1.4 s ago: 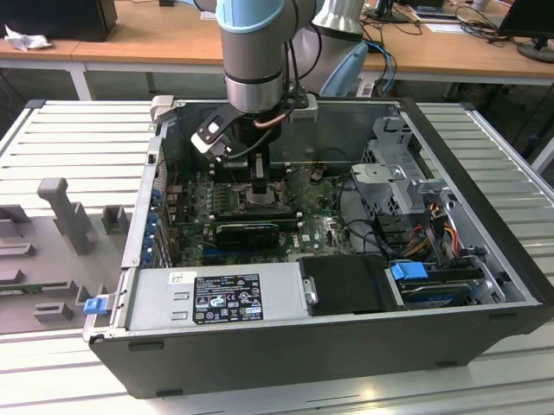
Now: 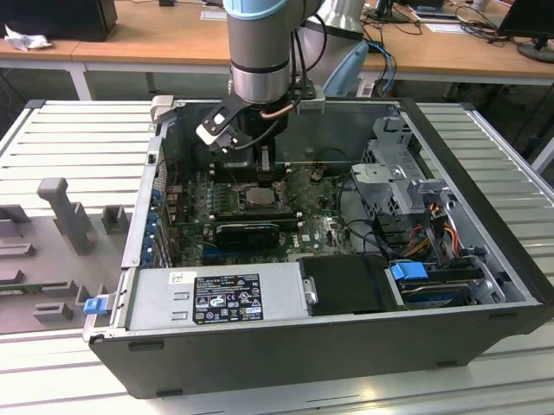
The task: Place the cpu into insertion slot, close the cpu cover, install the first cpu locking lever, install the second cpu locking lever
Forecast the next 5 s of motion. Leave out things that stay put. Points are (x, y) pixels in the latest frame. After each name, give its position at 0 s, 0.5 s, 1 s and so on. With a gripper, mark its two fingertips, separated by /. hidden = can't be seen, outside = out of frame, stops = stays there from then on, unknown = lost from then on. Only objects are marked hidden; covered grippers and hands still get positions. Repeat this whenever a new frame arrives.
gripper: (265, 188)/(265, 188) (266, 185)/(266, 185) (266, 182)/(266, 182) (266, 180)/(266, 179) (266, 179)/(266, 178) (268, 178)/(268, 178) (274, 176)/(273, 176) (276, 170)/(276, 170) (286, 170)/(286, 170) (296, 171)/(296, 171) (310, 173)/(310, 172)

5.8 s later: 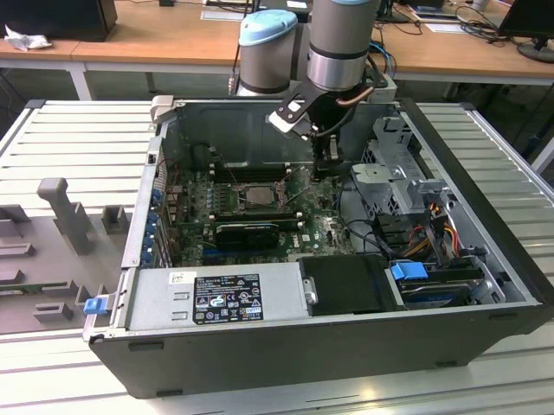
cpu locking lever: (297, 195) (296, 194) (295, 193) (294, 192) (293, 191) (292, 190) (291, 190) stops
gripper: (320, 178)/(320, 178) (314, 179)/(314, 179) (310, 179)/(310, 179) (307, 180)/(307, 179) (305, 180)/(305, 179) (304, 180)/(304, 179) (302, 180)/(302, 179) (301, 180)/(301, 179) stops

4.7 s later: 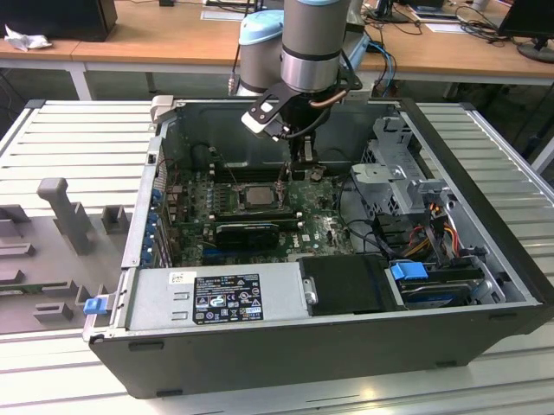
metal cpu cover: (281, 178) (281, 178) (280, 178) (280, 178) (270, 186) (261, 195) stops
cpu locking lever: (287, 188) (287, 188) (286, 187) (283, 187) (272, 195) (261, 203) stops
gripper: (298, 180)/(298, 180) (296, 180)/(296, 180) (295, 180)/(295, 180) (292, 180)/(292, 180) (285, 180)/(285, 180) (269, 183)/(269, 183) (266, 188)/(266, 187) (264, 188)/(264, 188) (262, 188)/(261, 188) (262, 187)/(262, 186) (262, 183)/(262, 183)

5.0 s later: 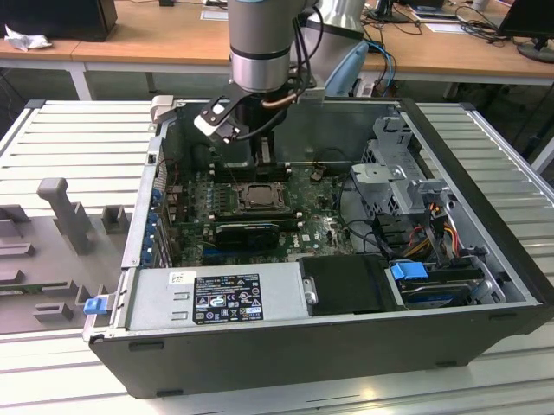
gripper: (262, 183)/(262, 183) (262, 177)/(262, 177) (263, 171)/(263, 171) stops

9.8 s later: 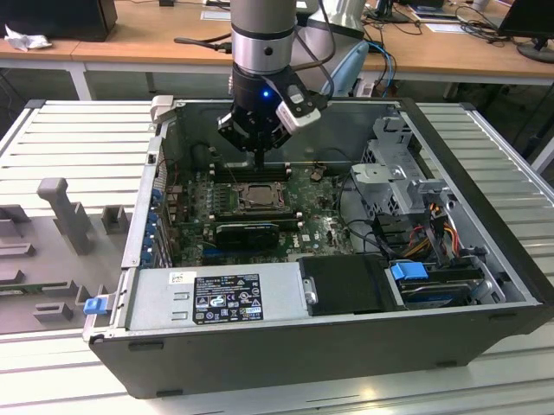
cpu locking lever: (229, 169) (229, 169) (229, 169) (229, 169) (229, 169) (229, 169) (229, 169) (230, 169) (234, 168) (243, 170) (256, 176)
gripper: (259, 168)/(258, 168) (258, 168)/(258, 168) (251, 167)/(251, 167) (244, 167)/(244, 167) (226, 168)/(226, 168) (218, 167)/(217, 167) (217, 165)/(217, 165) (217, 164)/(217, 164) (226, 164)/(225, 164) (236, 164)/(235, 164) (244, 164)/(243, 164)

